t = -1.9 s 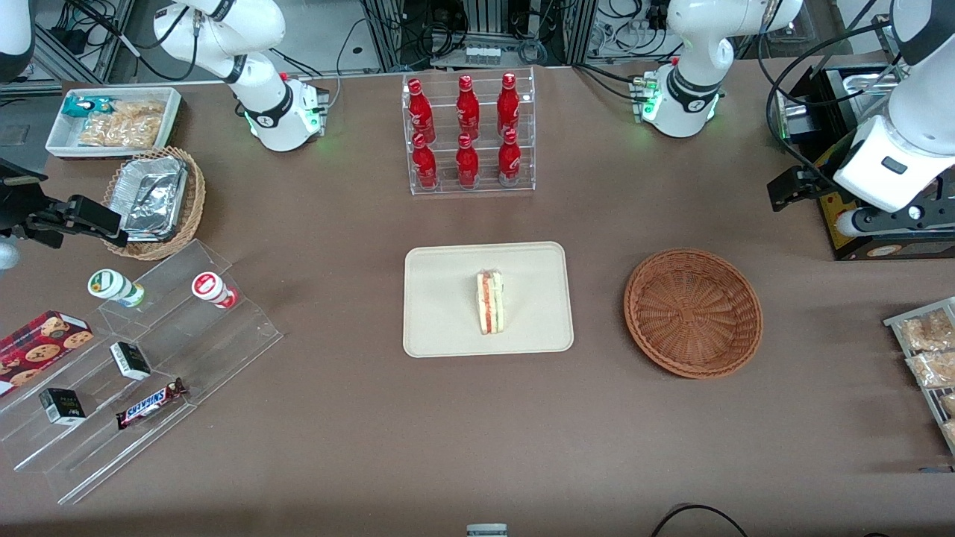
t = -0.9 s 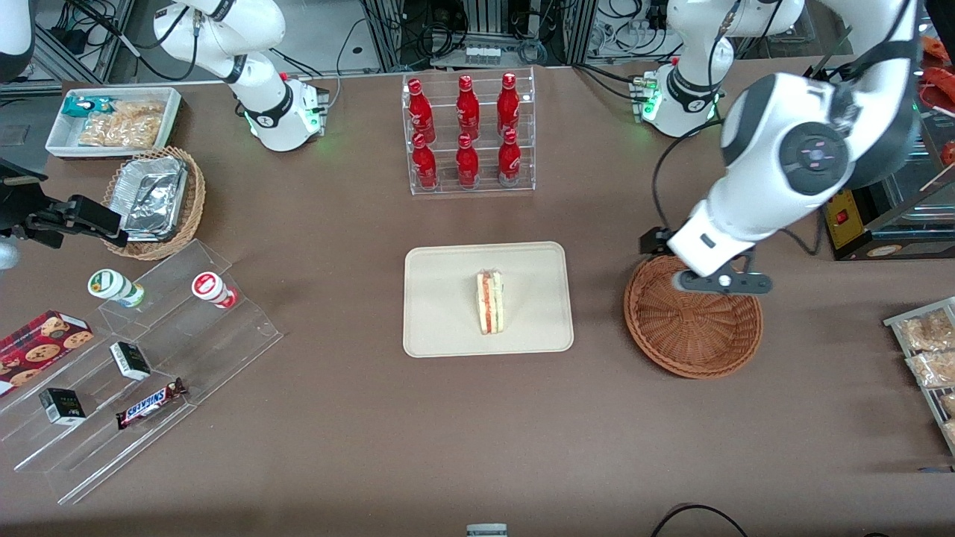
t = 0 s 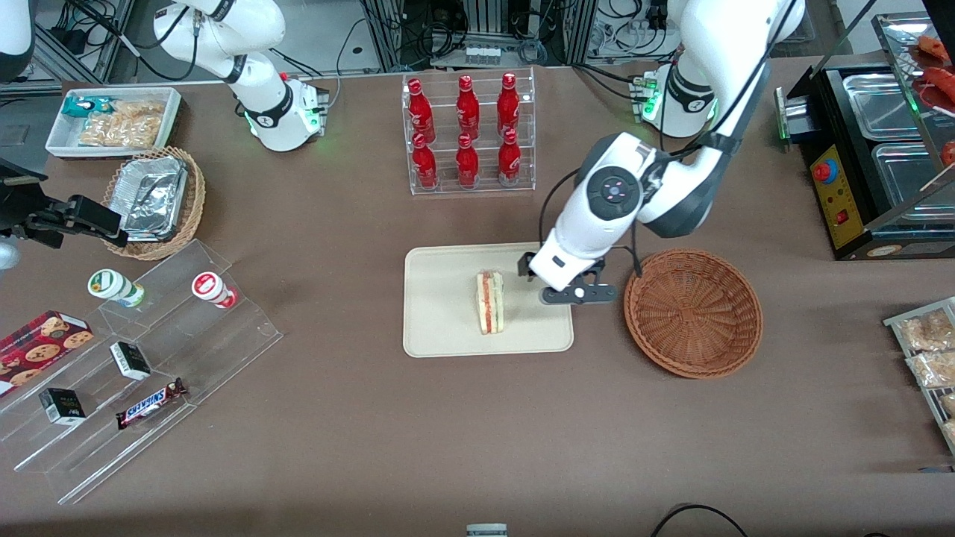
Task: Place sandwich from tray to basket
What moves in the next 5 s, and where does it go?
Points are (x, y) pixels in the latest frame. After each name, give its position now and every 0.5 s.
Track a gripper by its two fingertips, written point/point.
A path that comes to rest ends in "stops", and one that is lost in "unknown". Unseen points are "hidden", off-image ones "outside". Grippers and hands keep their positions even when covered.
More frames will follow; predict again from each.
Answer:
wrapped triangular sandwich: (489, 301) (489, 301) (489, 301) (489, 301) (489, 301) (490, 302) (496, 306) (525, 308) (607, 306) (676, 301) (686, 299)
gripper: (532, 278)/(575, 276) (503, 283)/(546, 276) (471, 271)/(512, 266) (470, 282)/(509, 277) (471, 281)/(506, 277) (480, 283)/(501, 280) (491, 287)/(499, 286) (513, 290)/(521, 287) (590, 283)/(596, 280) (682, 278)/(688, 275) (681, 280)/(687, 277)

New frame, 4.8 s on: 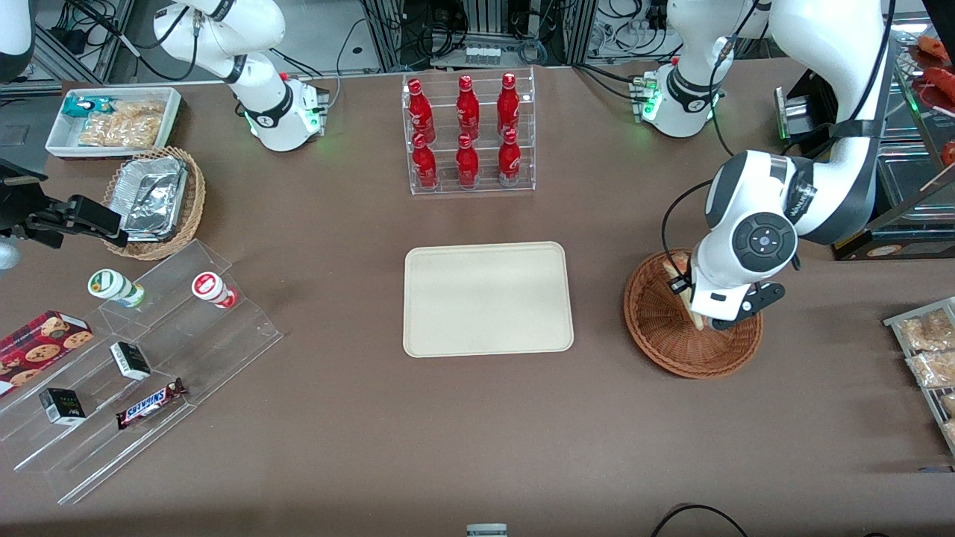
gripper: (688, 278)/(694, 274) (684, 284)/(689, 281) (690, 288)/(695, 284) (684, 287)/(688, 284) (682, 288)/(686, 284) (674, 301)/(700, 280) (683, 317)/(714, 291) (725, 305)/(763, 278) (746, 274)/(796, 254) (781, 221)/(839, 205) (769, 205)/(831, 193)

